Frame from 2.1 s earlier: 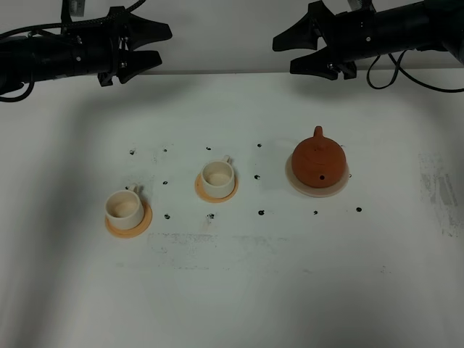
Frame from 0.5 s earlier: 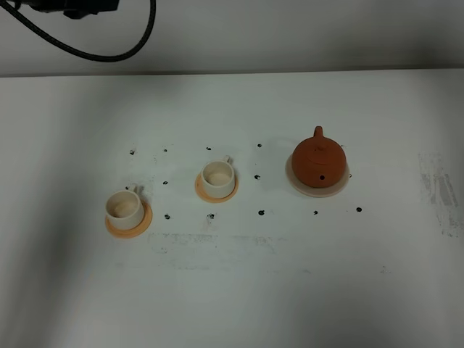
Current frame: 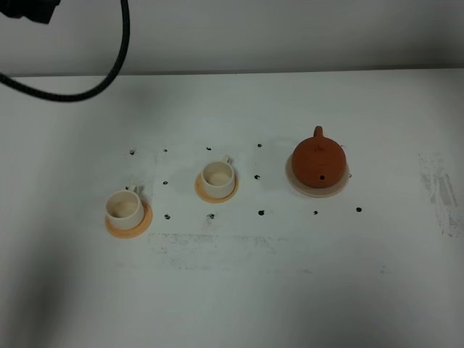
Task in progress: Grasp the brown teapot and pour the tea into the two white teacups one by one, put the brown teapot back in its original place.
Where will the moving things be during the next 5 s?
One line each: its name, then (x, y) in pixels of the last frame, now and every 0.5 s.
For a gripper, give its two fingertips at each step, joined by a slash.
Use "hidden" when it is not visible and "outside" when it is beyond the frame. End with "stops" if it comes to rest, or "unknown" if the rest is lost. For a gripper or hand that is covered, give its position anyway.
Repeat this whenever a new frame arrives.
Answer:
right gripper: outside (379, 15)/(403, 12) (368, 65)/(388, 61) (347, 58)/(364, 59) (350, 50)/(365, 53) (365, 48)/(378, 51) (361, 66)/(373, 67) (367, 73)/(378, 73) (357, 83)/(366, 84) (324, 104)/(333, 104) (314, 118)/(323, 119)

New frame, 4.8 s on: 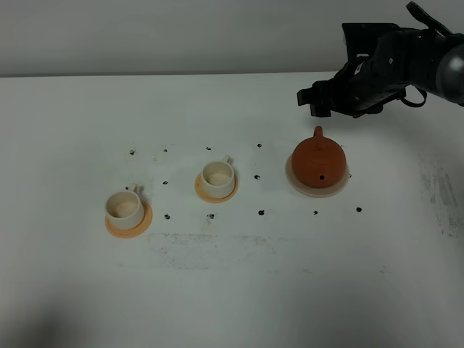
right gripper: (315, 115)/(325, 115) (311, 124)/(320, 125) (314, 130)/(322, 131) (321, 133)/(329, 134) (324, 134)/(332, 135) (328, 133)/(336, 134) (334, 135)/(343, 135) (325, 132)/(333, 132) (326, 132)/(335, 132) (329, 131)/(337, 132) (324, 119)/(332, 119)

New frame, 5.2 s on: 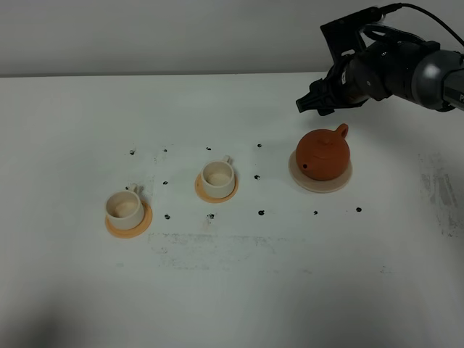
right gripper: (321, 114)/(330, 113) (338, 98)/(346, 96) (344, 110)/(352, 109) (334, 126)/(342, 126) (335, 136)/(343, 135) (338, 138)/(346, 137) (341, 140)/(349, 138) (343, 141)/(351, 140) stops

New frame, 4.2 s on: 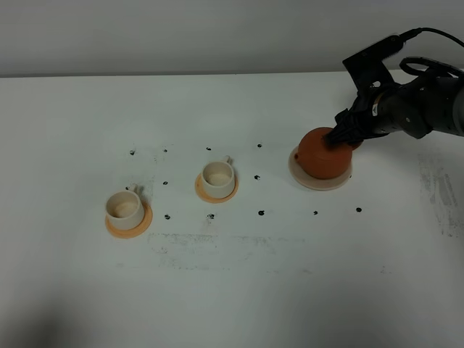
right gripper: (345, 144)/(353, 142) (344, 143)/(352, 142) (344, 143)/(352, 141) (343, 142)/(351, 141) (341, 141)/(349, 139) (339, 139)/(347, 137) (344, 129)/(352, 127) (359, 113)/(367, 110) (362, 114)/(369, 110) (357, 122)/(364, 118) (356, 134)/(363, 130)

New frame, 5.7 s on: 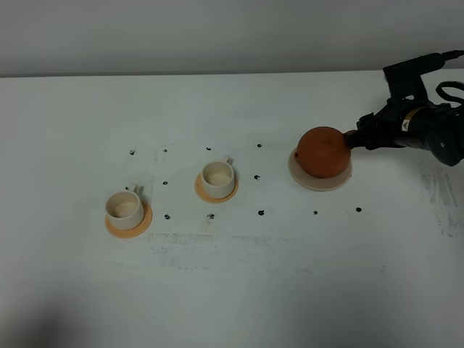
right gripper: (358, 146)/(364, 141) (359, 149)/(364, 144) (360, 150)/(365, 145) (361, 151)/(366, 145) (357, 138)/(363, 133) (355, 141)/(360, 134) (356, 146)/(360, 138) (357, 150)/(360, 141) (358, 153)/(361, 143) (360, 155)/(363, 145) (363, 158)/(365, 147)

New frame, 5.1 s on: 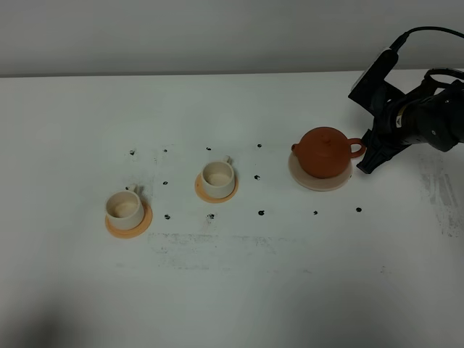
right gripper: (363, 159)/(365, 148) (363, 161)/(365, 150) (363, 163)/(364, 153) (362, 165)/(364, 154) (363, 167)/(364, 156) (363, 169)/(364, 158) (364, 171)/(364, 160) (365, 175)/(365, 164) (365, 175)/(364, 163) (373, 159)/(374, 144) (381, 142)/(384, 123)

